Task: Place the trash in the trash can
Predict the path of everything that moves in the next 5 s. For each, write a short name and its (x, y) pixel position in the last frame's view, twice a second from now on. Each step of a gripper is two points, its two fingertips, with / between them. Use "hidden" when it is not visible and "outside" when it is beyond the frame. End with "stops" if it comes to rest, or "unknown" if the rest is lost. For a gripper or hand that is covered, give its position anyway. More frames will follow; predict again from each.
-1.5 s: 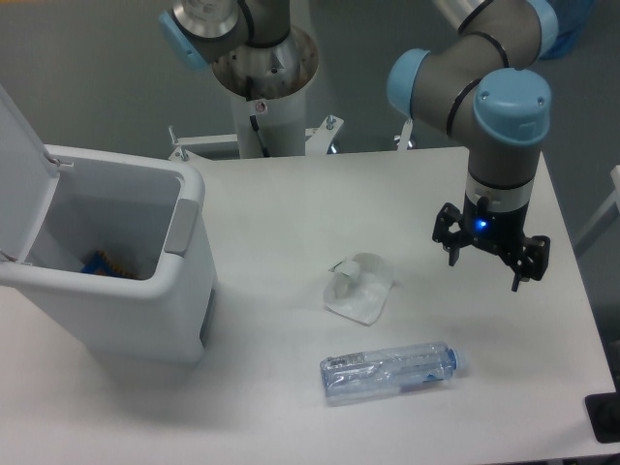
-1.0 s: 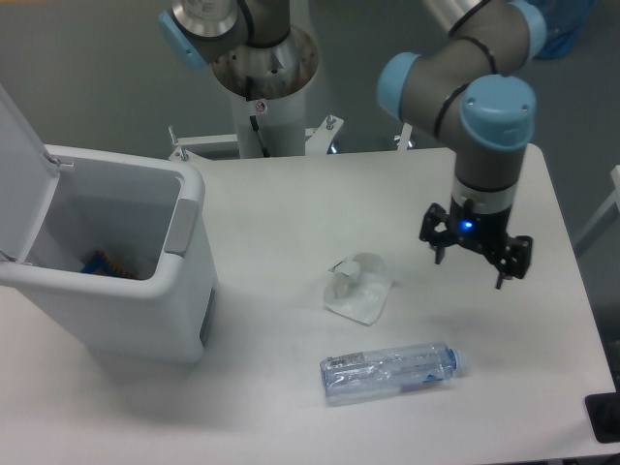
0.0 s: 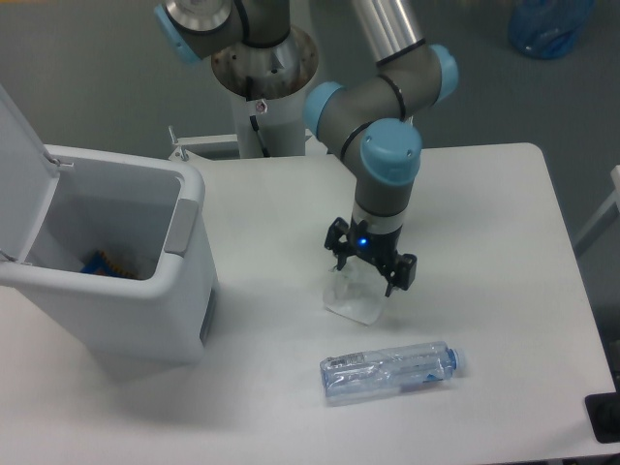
crumpled white plastic wrapper: (358, 288) (365, 289) (372, 291) (379, 290) (376, 286) (321, 302) (240, 251) (144, 219) (116, 223) (120, 239) (124, 256)
gripper: (388, 293)/(344, 268) (362, 297)/(319, 272) (346, 292)/(346, 292) (350, 289)/(350, 289) (360, 281)/(360, 281) (290, 303)/(290, 303) (211, 232)/(211, 232) (77, 190)/(73, 188) (92, 179)/(23, 129) (236, 253)/(165, 217) (368, 328)/(309, 302)

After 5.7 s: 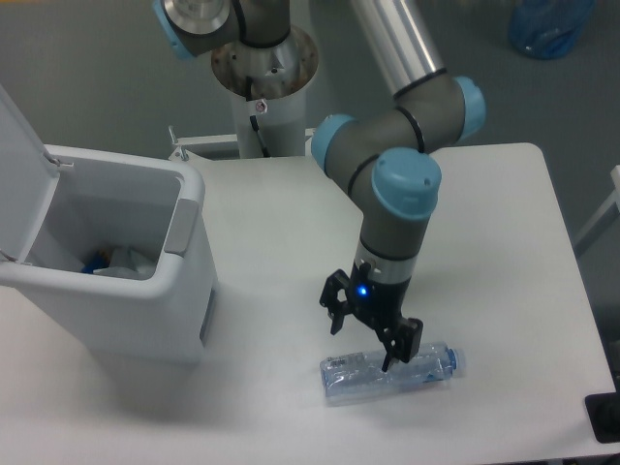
clear plastic bottle: (390, 372) (390, 372) (390, 372) (390, 372) (390, 367) (389, 354) (375, 345) (314, 348) (226, 303) (150, 248) (132, 252)
gripper: (385, 365)/(338, 331) (380, 384)/(341, 345) (360, 390)/(325, 349) (356, 398)/(322, 357) (353, 395)/(328, 366) (352, 395)/(331, 372) (360, 403)/(333, 384) (314, 418)/(278, 397) (219, 342)/(178, 306) (75, 211)/(43, 160) outside

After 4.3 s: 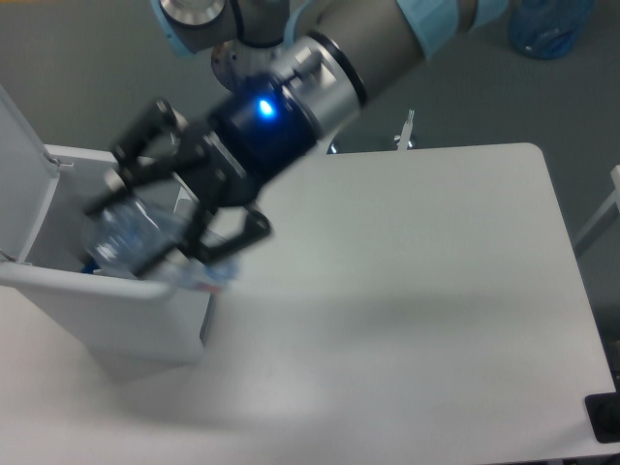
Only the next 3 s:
clear plastic bottle: (158, 247) (140, 250) (122, 253) (104, 257) (97, 268) stops
gripper: (140, 275)/(103, 230) (9, 176)/outside (12, 191)/outside (43, 191)/(10, 117) (245, 233)/(190, 171) (467, 300)/(394, 269) (532, 305)/(458, 289)

